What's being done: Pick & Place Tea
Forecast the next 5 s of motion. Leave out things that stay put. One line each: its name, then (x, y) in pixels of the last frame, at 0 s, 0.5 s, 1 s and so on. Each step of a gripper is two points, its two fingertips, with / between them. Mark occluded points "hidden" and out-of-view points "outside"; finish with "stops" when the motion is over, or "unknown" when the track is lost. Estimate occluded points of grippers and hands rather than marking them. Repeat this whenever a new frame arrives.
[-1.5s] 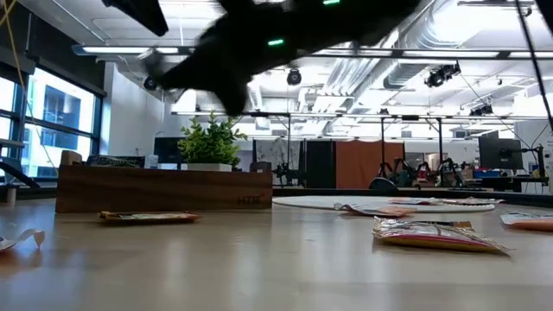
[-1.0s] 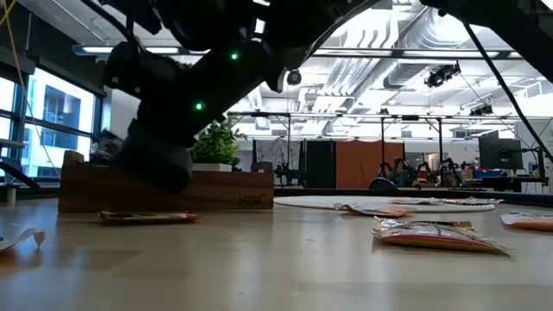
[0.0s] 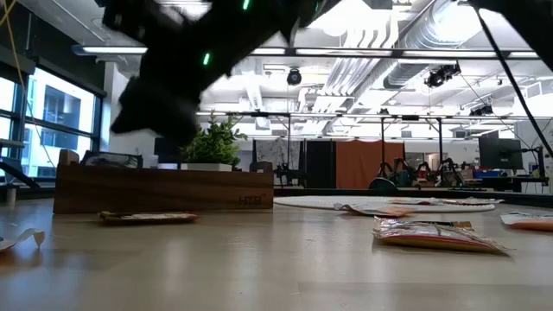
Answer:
dark tea packet: hidden hidden hidden hidden hidden hidden (457, 154) (208, 83) (114, 138) (111, 160) (112, 167)
robot's left gripper: (156, 35)/(158, 31) (156, 60)/(158, 59) (142, 46)/(143, 46) (145, 41)/(148, 40) (151, 37)/(155, 36) (151, 37)/(156, 35) (152, 36)/(157, 35) (154, 35)/(158, 34) (146, 40)/(149, 39) (140, 44)/(143, 43) (134, 48)/(137, 46)
robot's right gripper: (114, 125)/(118, 118) (255, 86)/(253, 82) (445, 60)/(434, 65) outside/(534, 137) outside outside (408, 119)/(408, 119) (227, 69)/(227, 69) (134, 128)/(134, 128) (133, 142)/(136, 143) (127, 129)/(141, 131)

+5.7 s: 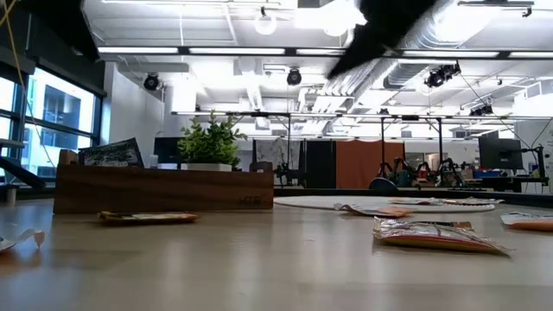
wooden tea box: (163, 187) (163, 187) (159, 187) (154, 187) (154, 187) (154, 187) (155, 187) (144, 187) stops
dark tea packet: (112, 168) (112, 170) (109, 174) (102, 174) (102, 174) (102, 174) (103, 174) (92, 174) stops
yellow and red tea packet: (149, 217) (149, 217) (149, 217) (149, 217) (149, 217) (149, 217) (149, 217) (98, 215) (94, 214) (113, 216) (136, 218)
robot's left gripper: (94, 57)/(94, 57) (113, 145)/(113, 145) (122, 176)/(122, 176) (145, 113)/(145, 113) (151, 95)/(151, 93) (142, 141)/(146, 127) (118, 206)/(122, 204) (102, 179)/(104, 183) (78, 210)/(86, 211) (110, 209)/(111, 208) (196, 178)/(201, 172)
robot's right gripper: (328, 79)/(328, 79) (355, 28)/(355, 28) (356, 35)/(356, 35) (357, 32)/(357, 32) (337, 63)/(336, 64) (318, 93)/(316, 97) (312, 84)/(307, 90) (311, 83)/(307, 89) (310, 82)/(306, 88) (310, 77)/(305, 83) (319, 61)/(309, 69)

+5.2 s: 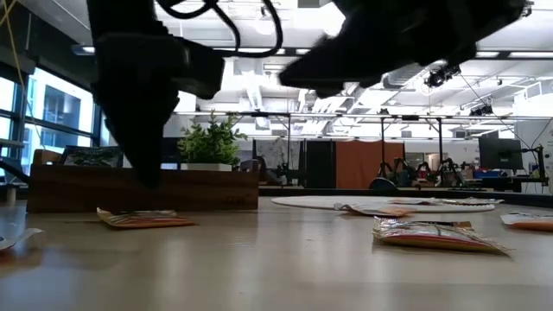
yellow and red tea packet: (145, 219) (145, 219) (145, 219) (145, 219) (145, 219) (145, 219) (141, 217) (136, 214) (135, 206) (148, 175) (156, 155)
robot's left gripper: (157, 178)/(159, 176) (128, 190)/(127, 191) (115, 157)/(113, 158) (96, 55)/(95, 53) (112, 105)/(110, 97) (134, 161)/(129, 140) (129, 210)/(134, 198) (121, 209)/(123, 201) (120, 189)/(120, 189) (148, 113)/(148, 113) (154, 138)/(154, 138)
robot's right gripper: (284, 74)/(278, 79) (167, 175)/(167, 175) (164, 183)/(164, 183) (177, 200)/(176, 200) (160, 175)/(160, 175) (176, 198)/(176, 198) (179, 215)/(179, 215) (181, 218)/(181, 218) (184, 203)/(184, 203) (251, 112)/(250, 112) (275, 111)/(274, 111)

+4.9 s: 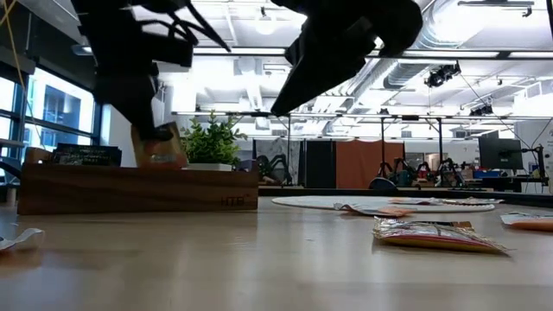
yellow and red tea packet: (159, 150) (153, 164) (153, 171) stops
yellow and red tea packet: (439, 237) (439, 237) (439, 237) (439, 237) (439, 237) (429, 234) (391, 216) (281, 161) (218, 164) (156, 168) (155, 170)
robot's left gripper: (154, 133)/(154, 133) (147, 145)/(147, 145) (147, 136)/(146, 142) (185, 86)/(188, 90) (184, 82)/(186, 86) (181, 82)/(183, 87) (173, 85)/(175, 90) (152, 61)/(156, 67) (147, 43)/(153, 46) stops
robot's right gripper: (275, 111)/(274, 111) (278, 114)/(277, 114) (292, 119)/(291, 119) (400, 133)/(392, 133) (428, 176)/(411, 183) (444, 245)/(425, 244) (433, 266)/(432, 265) (283, 113)/(283, 113) (170, 126)/(170, 125) (160, 152)/(160, 148) (193, 137)/(195, 120)

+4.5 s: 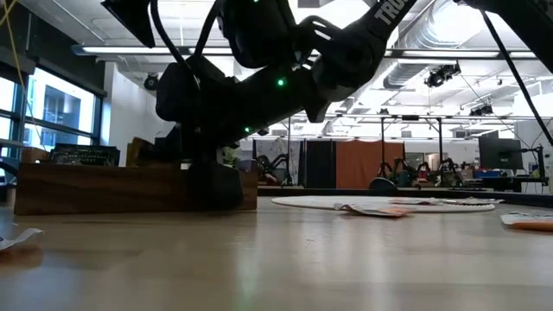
yellow and red tea packet: (471, 201) (471, 201) (471, 201) (471, 201) (471, 201) (471, 201) (472, 202) (465, 201) (454, 201) (445, 201) (435, 201)
white and orange tea packet: (416, 201) (416, 201) (416, 201) (416, 201) (416, 201) (416, 201) (416, 201) (412, 201) (408, 201) (404, 201) (398, 200)
robot's right gripper: (160, 152)/(160, 148) (193, 137)/(195, 120) (263, 95)/(262, 80) (379, 131)/(382, 128) (430, 153)/(440, 155) (469, 195)/(483, 194) (476, 202)/(494, 200) (485, 212)/(498, 212) (459, 203)/(460, 203) (428, 194)/(429, 195) (432, 195)/(441, 196)

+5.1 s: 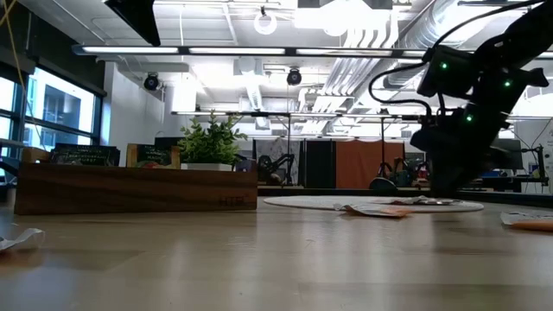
yellow and red tea packet: (435, 201) (434, 201) (429, 201) (423, 201) (416, 200) (376, 180) (267, 102) (201, 119) (160, 156) (156, 165) (154, 169)
round white mat: (373, 204) (373, 204) (373, 204) (367, 204) (361, 204) stops
white and orange tea packet: (398, 200) (397, 200) (395, 200) (390, 200) (385, 200) (366, 202) (347, 203) stops
robot's right gripper: (433, 196)/(444, 196) (430, 199)/(444, 200) (424, 198)/(436, 199) (433, 200)/(447, 201) (431, 210)/(437, 210) (398, 171)/(399, 171) (283, 72)/(283, 72) (161, 118)/(161, 118) (161, 137)/(161, 133) (174, 138)/(176, 119) (322, 97)/(313, 94)

